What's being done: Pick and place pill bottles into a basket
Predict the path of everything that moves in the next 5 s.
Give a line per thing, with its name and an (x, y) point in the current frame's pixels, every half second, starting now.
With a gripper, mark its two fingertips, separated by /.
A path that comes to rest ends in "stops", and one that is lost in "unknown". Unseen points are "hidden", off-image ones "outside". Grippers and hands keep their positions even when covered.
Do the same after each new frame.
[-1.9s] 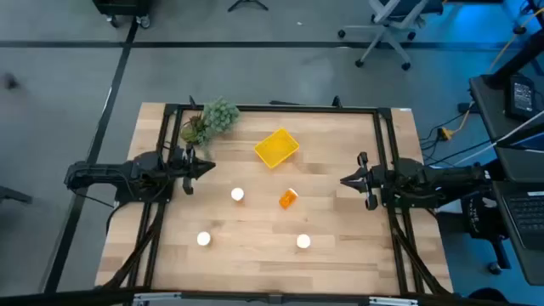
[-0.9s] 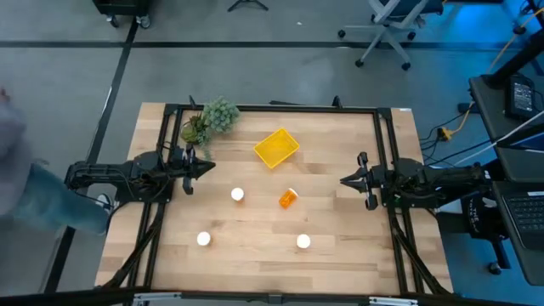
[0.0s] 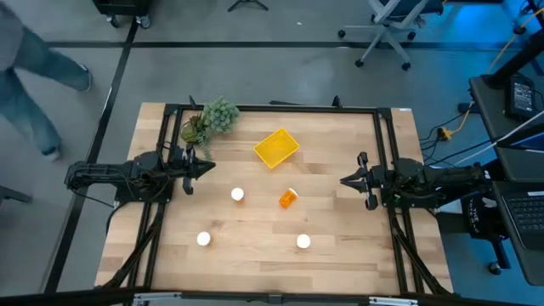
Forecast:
robot's right gripper: (341, 183)/(340, 181) (341, 183)/(340, 181) (341, 183)/(340, 181) (341, 183)/(340, 181) (341, 183)/(340, 181) (341, 183)/(340, 181) (341, 183)/(341, 181) (341, 181)/(340, 180) (342, 177)/(342, 177) (342, 163)/(342, 163) (336, 162)/(336, 161)

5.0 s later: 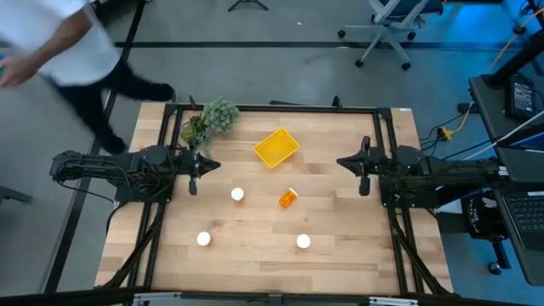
robot's left gripper: (221, 164)/(221, 166) (220, 155)/(221, 165) (216, 144)/(221, 157) (220, 153)/(222, 167) (226, 163)/(227, 177) (225, 175)/(225, 188) (226, 183)/(228, 196) (231, 191)/(233, 204) (237, 191)/(239, 203) (239, 189)/(242, 201) (240, 190)/(243, 198)

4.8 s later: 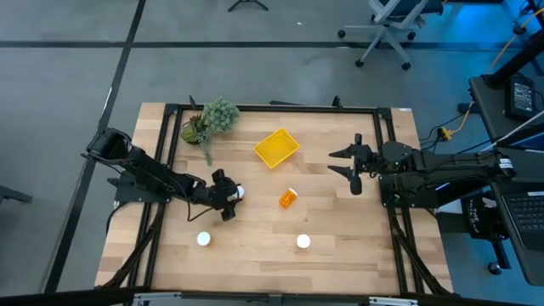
orange pill bottle with white cap: (239, 194) (238, 193) (236, 192) (228, 189) (225, 188) (226, 177) (231, 161) (235, 151) (249, 145) (260, 140) (266, 137)
robot's left gripper: (240, 188)/(243, 199) (240, 189)/(243, 196) (240, 188)/(242, 197) (232, 184)/(233, 192) (227, 183)/(227, 192) (230, 176)/(230, 185) (233, 155)/(236, 164) (234, 145)/(237, 153) (250, 140)/(254, 148) (264, 136)/(267, 144) (272, 130)/(274, 138)

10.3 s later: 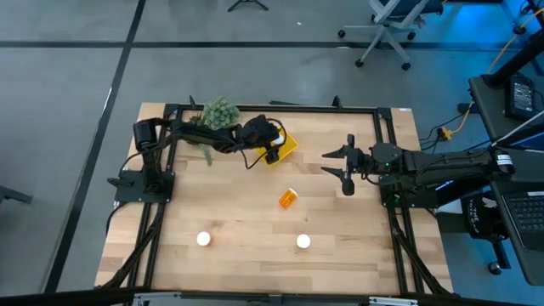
robot's left gripper: (280, 132)/(284, 144) (280, 138)/(281, 153) (270, 170)/(269, 176) (264, 183)/(264, 184) (260, 178)/(260, 178) stops
robot's right gripper: (321, 168)/(322, 156) (321, 168)/(322, 156) (320, 169)/(321, 158) (314, 173)/(315, 161) (316, 208)/(315, 200) (320, 239)/(320, 236) (314, 251)/(314, 250) (312, 255)/(314, 242) (308, 261)/(309, 240) (303, 256)/(307, 236) (302, 252)/(307, 233)

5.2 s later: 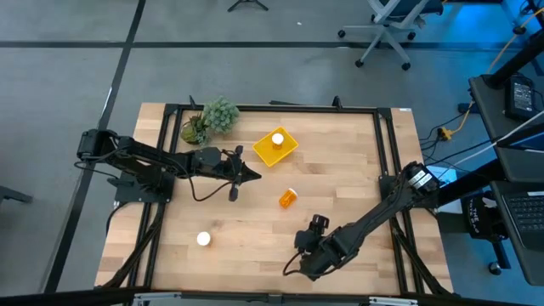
orange pill bottle with white cap: hidden hidden hidden hidden hidden hidden hidden (288, 203) (282, 171) (285, 149) (286, 142)
robot's right gripper: (301, 252)/(305, 233) (298, 252)/(303, 234) (299, 249)/(302, 238) (299, 249)/(302, 238) (299, 249)/(301, 238) (298, 241)/(299, 230) (295, 226)/(297, 215) (284, 209)/(285, 198) (278, 179)/(280, 169) (279, 157)/(282, 147) (281, 149)/(284, 140)

